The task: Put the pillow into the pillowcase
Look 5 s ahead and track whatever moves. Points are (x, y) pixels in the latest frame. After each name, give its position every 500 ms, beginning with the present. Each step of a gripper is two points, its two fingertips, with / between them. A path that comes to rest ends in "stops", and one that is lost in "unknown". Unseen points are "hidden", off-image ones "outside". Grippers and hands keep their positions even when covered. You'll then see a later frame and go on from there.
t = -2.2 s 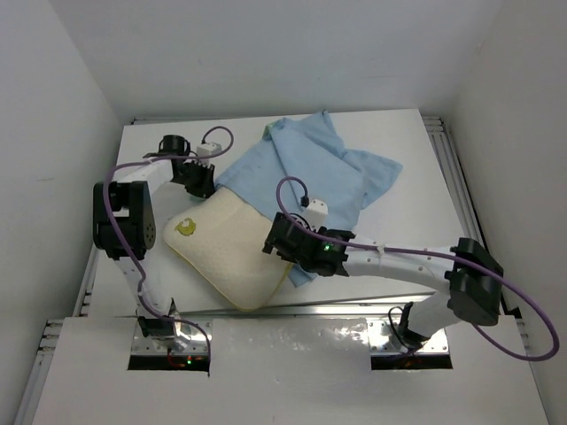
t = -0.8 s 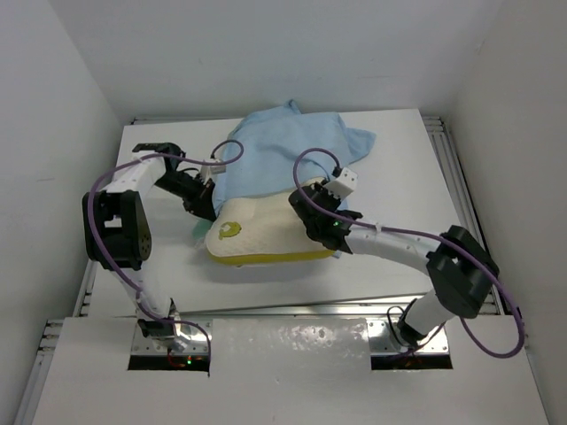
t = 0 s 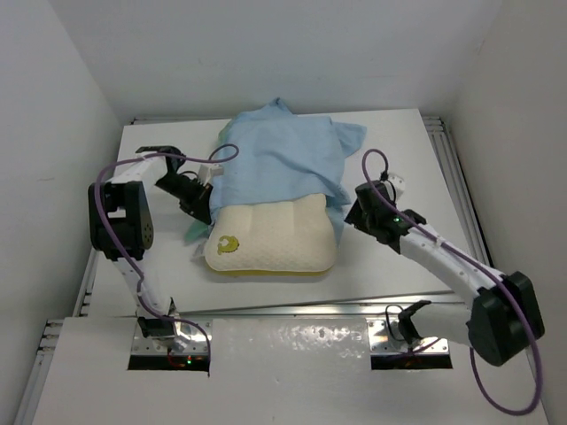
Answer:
cream pillow with yellow trim: (275, 204) (275, 204) (276, 207) (278, 186) (283, 153) (288, 119) (291, 99) hidden hidden hidden hidden
green and blue pillowcase: (283, 164) (283, 164) (284, 165) (293, 156) (289, 146) (283, 137) (275, 117) (266, 86) (224, 97) (170, 105) (176, 125)
robot's left gripper: (211, 222)/(212, 223) (208, 221)/(209, 222) (212, 223)/(212, 224) (225, 180)/(225, 180) (216, 94)/(216, 95) (198, 28)/(199, 29) (189, 18)/(190, 18) outside outside outside outside
robot's right gripper: (349, 215)/(363, 222) (333, 219)/(349, 225) (335, 232)/(336, 232) (339, 208)/(339, 208) (352, 127)/(352, 128) (367, 97)/(368, 97) (384, 91)/(384, 91) outside (392, 20)/(393, 20) (264, 81)/(264, 81) (284, 128)/(285, 128)

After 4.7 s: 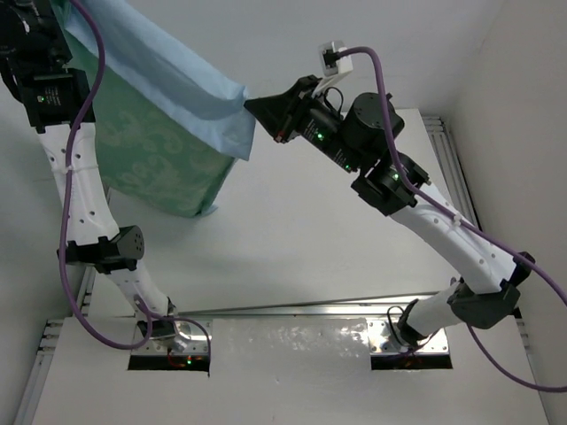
green and blue pillowcase: (146, 108) (199, 139) (250, 194) (268, 211) (268, 211) (268, 211) (274, 209) stops
robot's left gripper: outside (281, 41)/(283, 41) (358, 174)/(376, 191) (279, 68)/(305, 77) (171, 171)/(198, 170) (169, 184)/(197, 184) (166, 185)/(195, 187) (161, 180)/(190, 182) (122, 231)/(152, 233) (151, 272)/(174, 274) (166, 262)/(168, 262)
robot's right gripper: (251, 97)/(251, 97) (331, 167)/(331, 167) (397, 241)/(416, 256) (364, 203)/(381, 207) (341, 172)/(354, 174) (346, 186)/(349, 187) (397, 132)/(401, 133) (420, 182)/(442, 185) (403, 236)/(425, 250) (394, 247)/(411, 265) (396, 245)/(403, 255)

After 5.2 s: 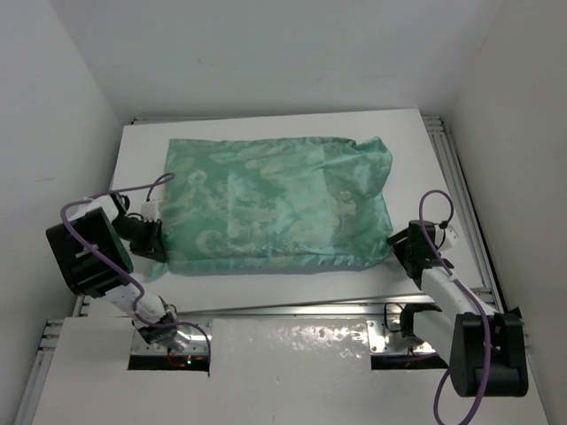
green and blue pillowcase: (275, 205) (275, 204) (276, 197) (276, 179) (276, 122) (271, 161) (266, 209) (265, 213) (265, 213) (265, 211) (269, 199)
robot's left gripper: (165, 260)/(167, 260) (163, 256)/(165, 256) (163, 255)/(164, 255) (154, 197)/(156, 197) (132, 52)/(134, 52) (137, 189)/(138, 189) (136, 276)/(137, 277) (93, 268)/(116, 280) (133, 187)/(153, 189) (167, 183)/(176, 183) (180, 168)/(188, 167)
robot's right gripper: (392, 241)/(403, 257) (396, 256)/(406, 272) (391, 251)/(399, 264) (393, 217)/(394, 217) (452, 39)/(453, 40) (413, 219)/(413, 220) (408, 265)/(408, 265) (421, 252)/(437, 271) (360, 205)/(382, 210) (312, 202)/(332, 206) (319, 184)/(336, 188)

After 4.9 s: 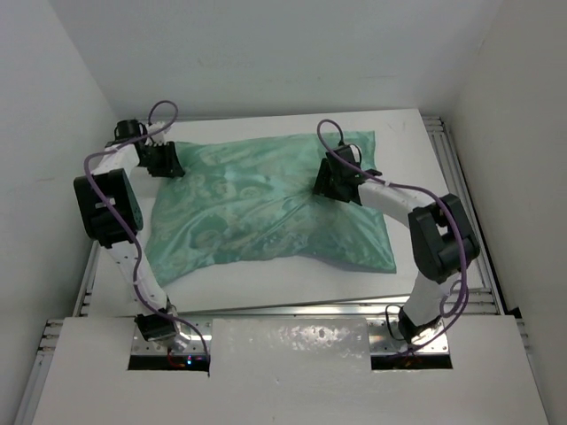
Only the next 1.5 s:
robot's left gripper: (177, 175)/(186, 174) (176, 147)/(187, 147) (93, 135)/(115, 132) (75, 153)/(105, 150)
robot's right gripper: (317, 189)/(334, 194) (324, 169)/(349, 174) (427, 189)/(456, 207) (428, 198)/(458, 214)

